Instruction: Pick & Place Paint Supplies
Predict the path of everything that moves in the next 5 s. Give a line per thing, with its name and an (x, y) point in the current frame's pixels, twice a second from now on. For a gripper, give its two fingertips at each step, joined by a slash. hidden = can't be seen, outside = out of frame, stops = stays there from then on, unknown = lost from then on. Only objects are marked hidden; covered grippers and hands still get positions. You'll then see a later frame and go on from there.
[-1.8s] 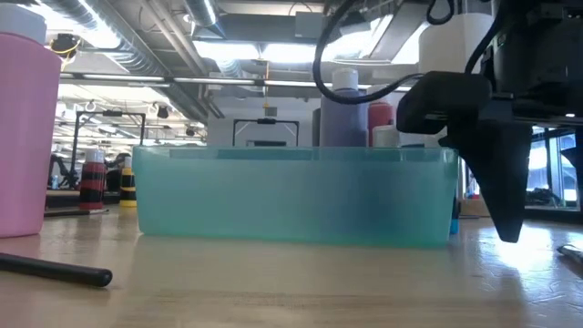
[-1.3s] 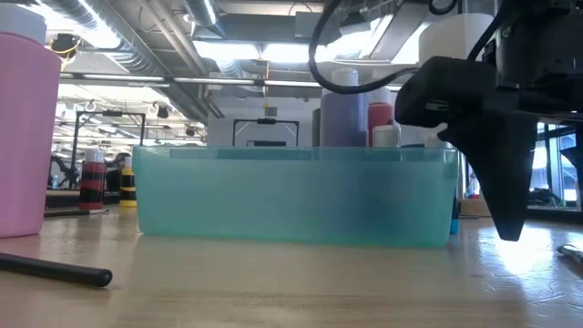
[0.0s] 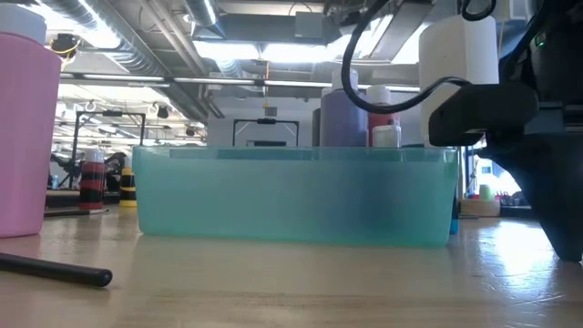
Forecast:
robot's right gripper: (579, 266)/outside outside outside outside outside outside outside outside outside (541, 24)/(542, 24) outside

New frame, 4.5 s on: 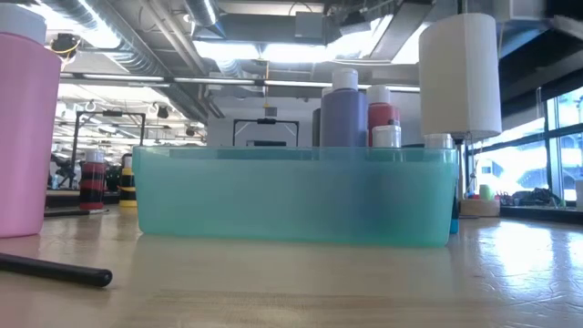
small black paintbrush: hidden hidden hidden hidden (458, 5) (479, 53) (466, 78) (451, 85) (437, 99) (427, 116) (421, 133)
robot's right gripper: (541, 24)/(542, 24) outside outside outside outside (492, 27)/(492, 27) (468, 42)/(468, 42) (458, 52)/(458, 52) (437, 62)/(437, 62) (426, 92)/(426, 92) (419, 108)/(419, 108)

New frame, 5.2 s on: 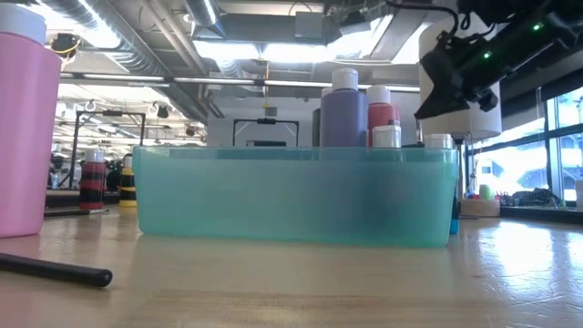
robot's right gripper: (416, 116)/(417, 116) (412, 119)/(416, 121) (397, 99)/(410, 104) (387, 67)/(396, 77) (387, 65)/(395, 75) (388, 66)/(396, 76) (387, 65)/(395, 76) (388, 65)/(395, 76) (388, 67)/(396, 77) (387, 65)/(396, 76) (382, 40)/(387, 57)

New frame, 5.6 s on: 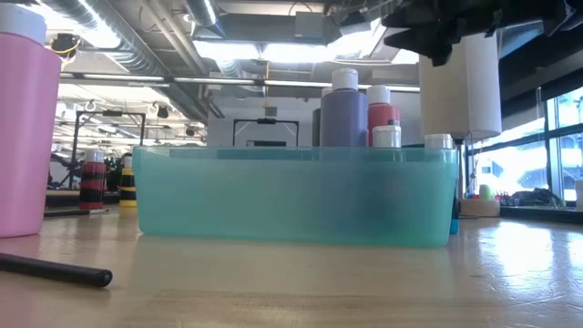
robot's left gripper: outside outside outside outside (34, 15)/outside (48, 19)/outside (53, 22)/outside (54, 49)/outside (46, 72)/outside (39, 66)/outside (24, 60)/outside
robot's right gripper: (381, 26)/(383, 43) (381, 32)/(384, 50) (383, 33)/(384, 52) (376, 32)/(378, 51) (376, 34)/(378, 52) (377, 35)/(379, 53) (377, 36)/(379, 54) stops

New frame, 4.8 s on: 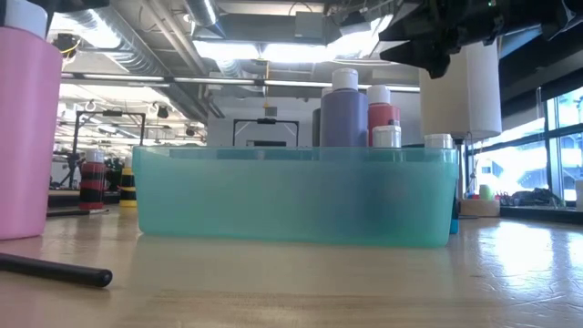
pink paint bottle: (19, 124) (25, 109) (35, 88) (76, 42) (166, 20) (233, 60) (265, 99) (282, 128) (293, 145) (297, 150) (296, 149)
robot's left gripper: (26, 60)/outside (24, 61)/outside (42, 27)/(14, 11) outside outside (230, 22)/(222, 13) (266, 53)/(259, 44) (280, 96)/(274, 89) (293, 101)/(288, 94) (293, 113)/(287, 108) (294, 113)/(285, 103)
robot's right gripper: (377, 39)/(379, 58) (378, 44)/(380, 61) (379, 46)/(381, 63) (380, 49)/(381, 66) (381, 53)/(382, 69) (381, 53)/(382, 69) (382, 58)/(384, 74) (383, 60)/(384, 75) stops

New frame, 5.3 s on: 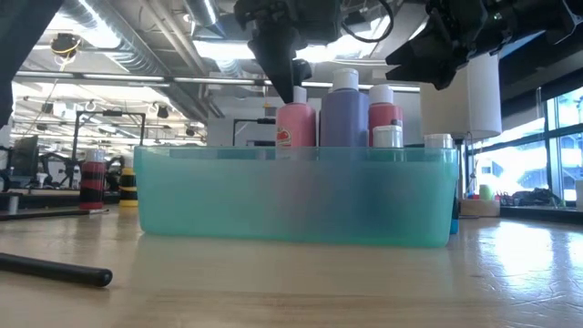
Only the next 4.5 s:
robot's left gripper: (293, 113)/(286, 103) (293, 114)/(287, 103) (295, 113)/(289, 103) (296, 112)/(288, 104) (295, 113)/(288, 105) (290, 103)/(281, 93) (262, 46)/(257, 31) outside outside outside
robot's right gripper: (385, 63)/(386, 78) (387, 65)/(387, 79) (388, 68)/(388, 82) (388, 68)/(388, 82) (388, 68)/(388, 82) (388, 68)/(388, 82) (396, 79)/(395, 96) (395, 71)/(393, 89) (387, 74)/(394, 72) (416, 15)/(420, 20)

